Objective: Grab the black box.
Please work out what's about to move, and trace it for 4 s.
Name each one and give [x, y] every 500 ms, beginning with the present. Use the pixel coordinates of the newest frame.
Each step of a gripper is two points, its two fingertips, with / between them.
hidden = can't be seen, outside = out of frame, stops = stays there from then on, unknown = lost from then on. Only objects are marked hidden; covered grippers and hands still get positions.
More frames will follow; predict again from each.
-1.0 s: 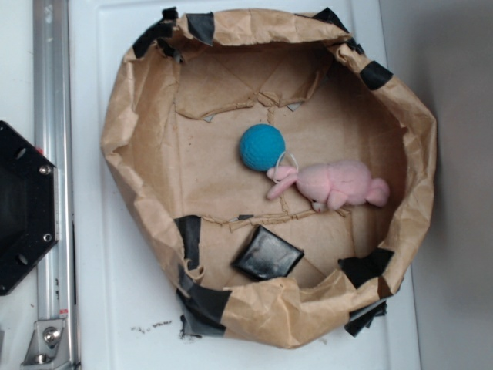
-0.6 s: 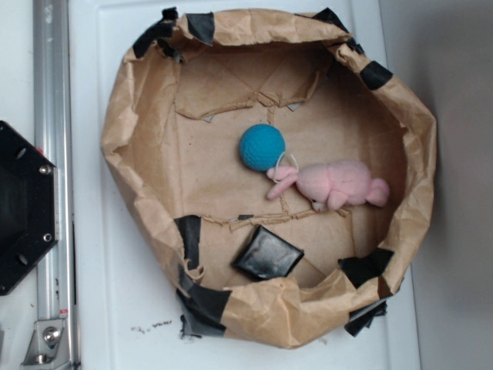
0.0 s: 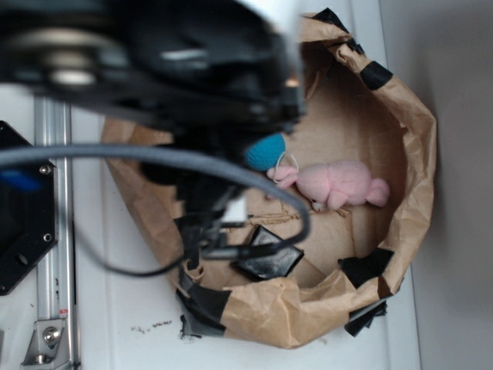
robot gripper: [158, 108]/[258, 112] [209, 143]/[303, 160] [212, 135]/[300, 162] [234, 164]/[316, 194] [234, 204]/[307, 236] [241, 229]/[304, 255] [246, 235]/[304, 261] [236, 222]/[280, 238] [166, 119]/[223, 127]

